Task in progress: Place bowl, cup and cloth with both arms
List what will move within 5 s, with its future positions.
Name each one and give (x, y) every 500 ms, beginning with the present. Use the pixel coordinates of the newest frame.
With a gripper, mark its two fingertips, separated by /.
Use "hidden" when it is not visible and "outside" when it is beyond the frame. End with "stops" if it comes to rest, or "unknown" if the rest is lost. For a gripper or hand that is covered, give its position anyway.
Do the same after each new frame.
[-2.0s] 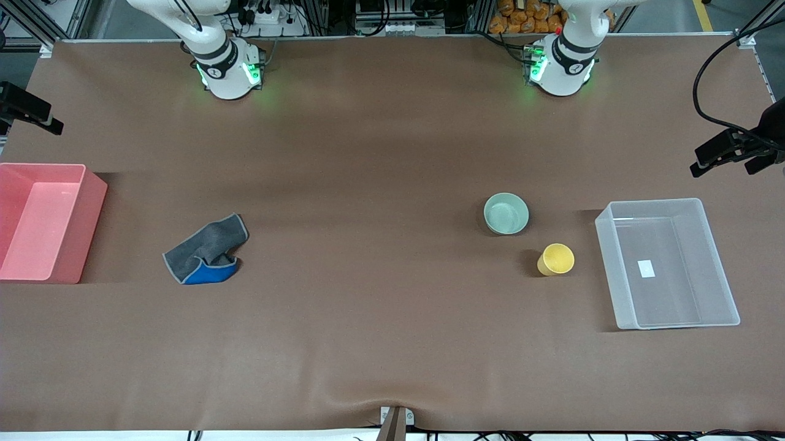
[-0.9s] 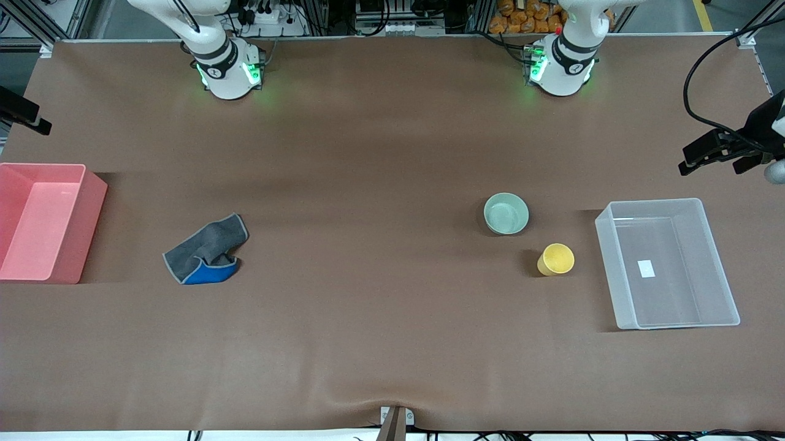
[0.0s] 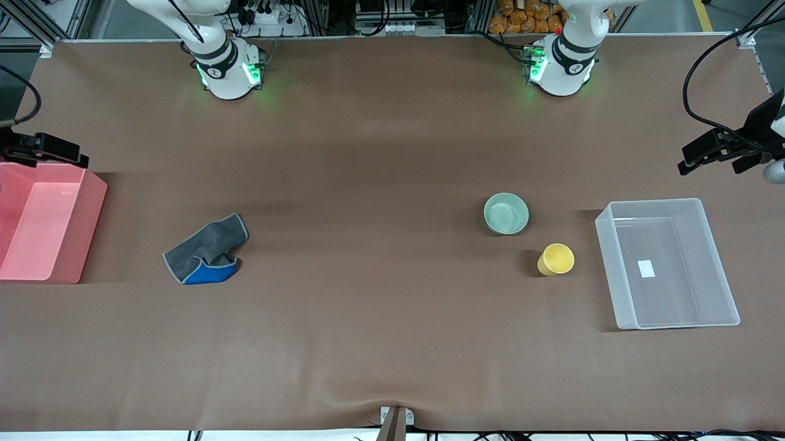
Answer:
yellow cup: (556, 260) (556, 260) (556, 260) (556, 260) (556, 260) (556, 260) hidden hidden hidden hidden (655, 251)
robot's left gripper: (681, 171)/(731, 169) (678, 172)/(728, 170) (667, 176)/(716, 175) (606, 218)/(649, 217) (555, 247)/(595, 242) (539, 262)/(575, 257) (527, 265)/(560, 258) (534, 264)/(556, 259) (544, 262)/(546, 262) (559, 263)/(560, 263) (611, 254)/(612, 253)
robot's right gripper: (40, 163)/(86, 163) (69, 188)/(113, 187) (89, 208)/(131, 207) (118, 240)/(157, 239) (165, 268)/(200, 265) (178, 264)/(211, 262) (185, 263)/(217, 261) (186, 268)/(218, 258) (194, 269)/(225, 256) stops

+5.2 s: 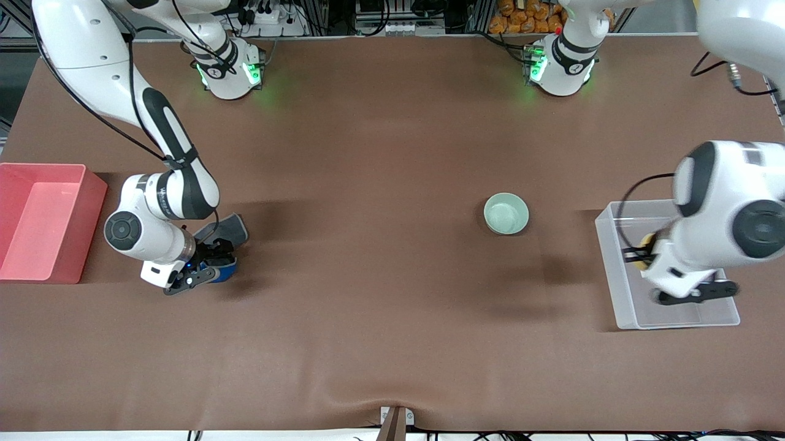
grey and blue cloth: (206, 250) (206, 250) (206, 250) (208, 250) (213, 253) (205, 255) (184, 246) (147, 224) (106, 219) (73, 208) (56, 204)
yellow cup: (655, 251) (663, 263) (671, 275) (676, 283) stops
robot's left gripper: (641, 255)/(642, 255) (689, 276)/(690, 276) (671, 283)/(673, 283) (664, 284)/(665, 284) (654, 285)/(679, 285) (662, 288)/(702, 287) (679, 274)/(725, 273) (648, 262)/(692, 261) (570, 251)/(613, 249) (536, 237)/(574, 235) (516, 222)/(552, 219)
robot's right gripper: (198, 267)/(228, 254) (199, 266)/(229, 254) (199, 266)/(228, 254) (206, 265)/(224, 258) (214, 266)/(215, 265) (197, 268)/(199, 268) (173, 258)/(174, 258) (132, 234)/(134, 233) (87, 232)/(89, 232) (43, 216)/(45, 216) (11, 201)/(13, 201)

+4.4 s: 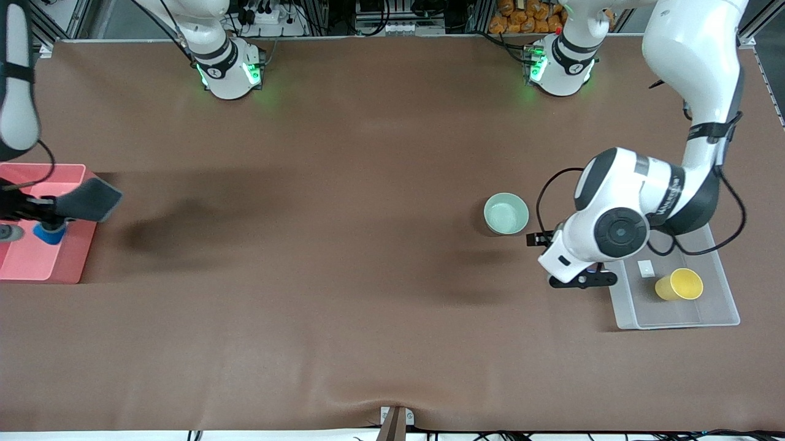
grey and blue cloth: (75, 208) (58, 204) (42, 201) (28, 198) (34, 206) (40, 217) (41, 222) stops
mint green bowl: (505, 213) (505, 213) (505, 213) (507, 212) (520, 214) (545, 221) (599, 218) (659, 211) (670, 230) (664, 240) (656, 241)
robot's left gripper: (538, 240)/(577, 237) (520, 223)/(555, 220) (511, 211)/(543, 210) (523, 209)/(537, 208) (532, 214)/(535, 214) (566, 221)/(567, 221) (630, 216)/(631, 216) (685, 213)/(686, 213) (691, 232)/(692, 232) (684, 240)/(684, 240) (676, 239)/(677, 239)
robot's right gripper: (51, 220)/(53, 219) (12, 201)/(14, 201) (2, 200)/(3, 200) (3, 207)/(5, 207) (14, 216)/(15, 216) (25, 229)/(27, 229) (24, 232)/(33, 231) (9, 234)/(44, 228) outside/(32, 210) (19, 211)/(61, 203) (64, 191)/(109, 189)

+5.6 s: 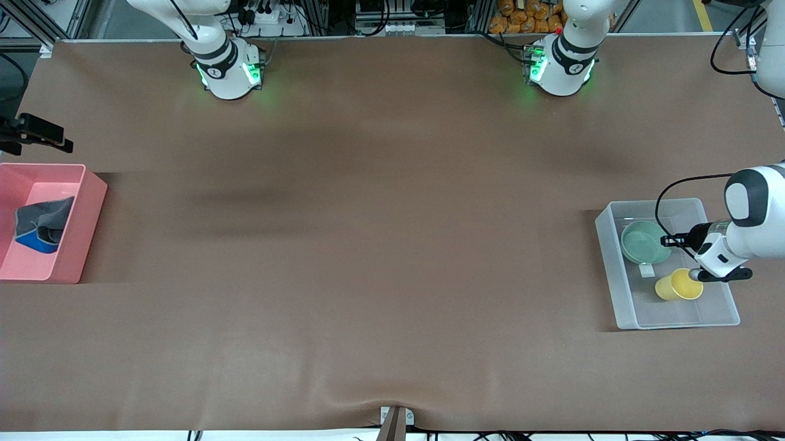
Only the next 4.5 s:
robot's left gripper: (664, 242)/(665, 241) (653, 243)/(674, 242) (660, 241)/(694, 239) (679, 244)/(719, 243) (692, 241)/(740, 241) (703, 229)/(754, 228) (683, 211)/(733, 207) (700, 177)/(754, 173) stops

